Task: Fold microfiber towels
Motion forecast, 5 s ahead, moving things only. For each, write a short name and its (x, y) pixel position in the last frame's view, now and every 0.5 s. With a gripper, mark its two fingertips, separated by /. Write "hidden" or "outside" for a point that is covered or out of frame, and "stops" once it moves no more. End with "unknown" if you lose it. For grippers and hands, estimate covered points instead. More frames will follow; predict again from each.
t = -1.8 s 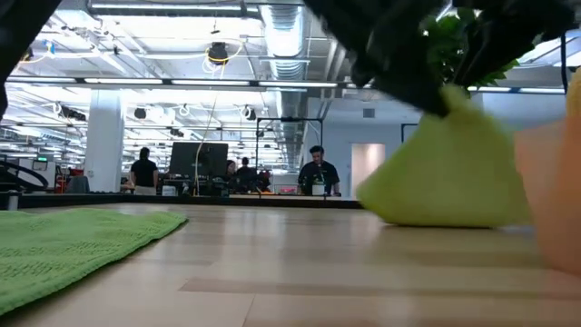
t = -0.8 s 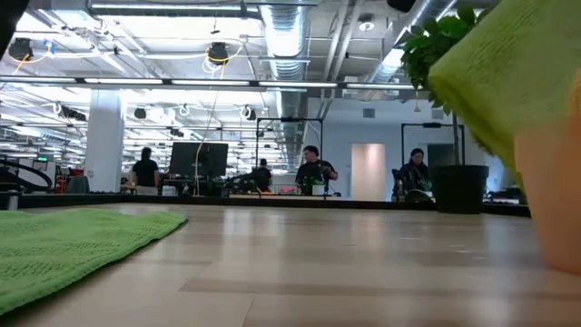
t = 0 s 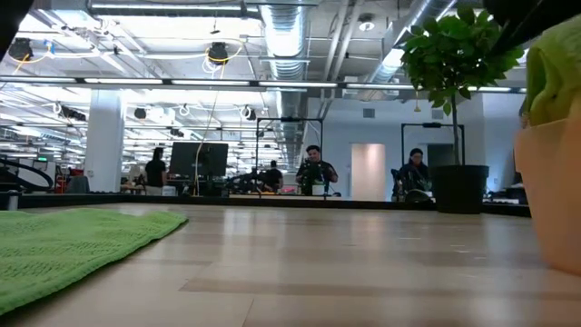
yellow-green microfiber towel: (563, 91) (577, 47) (572, 91) (572, 97) (572, 103) (572, 98) (572, 91) (570, 92) (563, 94) (570, 94) (570, 94)
robot's left gripper: outside outside outside outside outside outside (304, 58)/(308, 52) (258, 32)/(263, 17) outside (165, 1)/outside outside
robot's right gripper: (516, 40)/(494, 52) (525, 34)/(500, 48) (525, 34)/(500, 48) (525, 34)/(500, 48) (525, 34)/(500, 48) (526, 30)/(499, 45) outside/(528, 61) outside outside outside outside

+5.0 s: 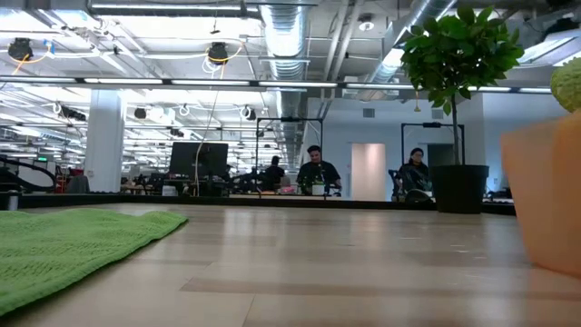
green microfiber towel: (62, 243) (62, 243) (64, 246) (78, 250) (99, 256) (123, 250) (151, 238) (172, 228) (172, 228) (172, 228) (179, 229)
robot's left gripper: outside outside outside (112, 194)/(98, 220) (195, 188)/(189, 208) (206, 204)/(200, 223) (236, 195)/(234, 210) (212, 95)/(209, 90) (101, 86)/(90, 76) (38, 190)/(23, 191) outside
robot's right gripper: outside outside outside outside outside outside outside outside/(473, 9) (444, 31)/(410, 57) (372, 99)/(347, 110) (358, 103)/(335, 114)

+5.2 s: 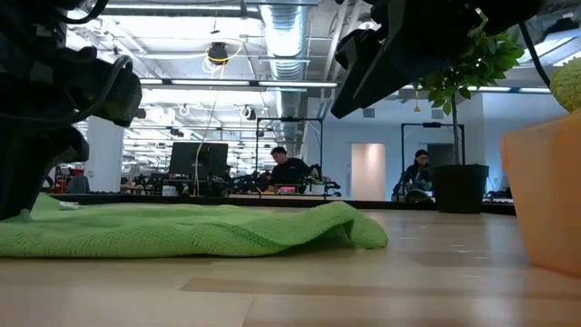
green microfiber towel: (183, 230) (186, 230) (187, 231) (187, 232) (177, 229) (167, 227) (161, 226) (174, 232) stops
robot's left gripper: (4, 237)/outside (5, 237)/outside (2, 227)/(0, 227) (16, 228)/(2, 224) (40, 218)/(19, 213) (29, 216)/(29, 216) (35, 173)/(35, 173) (50, 184)/(37, 178) (53, 186)/(31, 178) (30, 188)/(22, 186) (48, 187)/(44, 186)

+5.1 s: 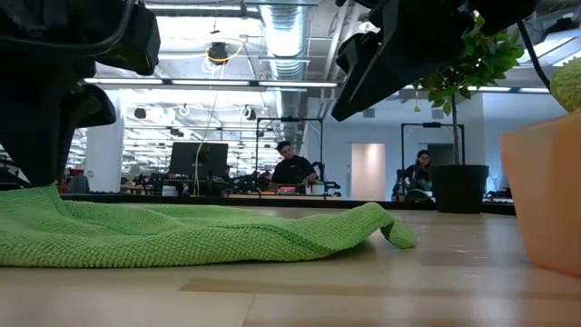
green microfiber towel: (177, 233) (177, 233) (177, 233) (177, 233) (177, 233) (177, 233) (177, 234) (177, 234) (172, 220) (164, 196) (156, 173)
robot's left gripper: (49, 187)/(43, 185) (51, 189)/(34, 184) (56, 186)/(50, 184) (50, 186)/(38, 182) (54, 187)/(39, 181) (60, 186)/(46, 180) (21, 205)/(1, 200) (44, 197)/(35, 194) (32, 196)/(31, 196) (92, 110)/(92, 110) (158, 37)/(158, 37)
robot's right gripper: (354, 106)/(335, 116) (355, 108)/(337, 117) (354, 108)/(337, 117) (354, 108)/(337, 117) (355, 108)/(337, 117) (355, 108)/(337, 117) (355, 108)/(338, 117) (355, 108)/(338, 117) (355, 108)/(338, 117) (348, 101)/(329, 107) (292, 153)/(273, 147)

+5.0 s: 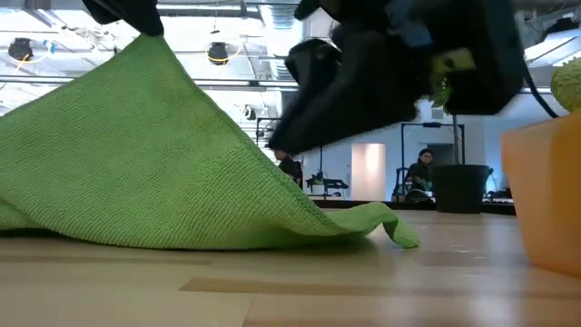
green microfiber towel: (156, 173) (158, 175) (159, 177) (159, 178) (163, 174) (173, 163) (183, 152) (177, 150) (166, 150) (144, 150) (149, 166)
orange plastic bin: (548, 192) (548, 192) (548, 192) (548, 192) (548, 192) (548, 192) (548, 192) (553, 192) (558, 192) (562, 193) (563, 193)
robot's left gripper: (158, 37)/(158, 37) (164, 45)/(164, 45) (164, 50)/(164, 50) (165, 51)/(165, 51) (162, 50)/(162, 50) (181, 36)/(181, 36) outside outside outside (91, 0)/(91, 0) outside
robot's right gripper: (292, 153)/(273, 147) (253, 131)/(245, 132) (248, 133)/(241, 134) (222, 100)/(222, 110) (228, 116)/(229, 122) (237, 131)/(238, 137) (274, 177)/(271, 176) (326, 215)/(315, 208) (358, 235)/(345, 223) (362, 237)/(348, 224) (336, 201)/(335, 200)

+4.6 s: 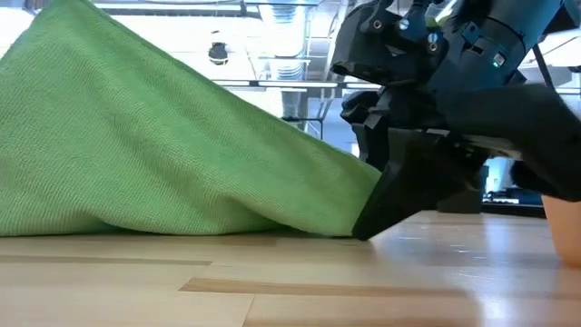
green microfiber towel: (136, 150) (152, 170) (151, 174) (144, 175) (150, 180) (169, 197) (136, 211) stops
robot's left gripper: outside outside outside outside outside outside (21, 162)/(35, 171) (54, 188)/(67, 190) (46, 188)/(58, 192) (48, 188)/(60, 192) (43, 202)/(54, 208)
robot's right gripper: (358, 234)/(345, 221) (324, 183)/(323, 182) (262, 136)/(262, 135) (241, 135)/(241, 135) (236, 132)/(236, 131) (231, 128)/(233, 125) stops

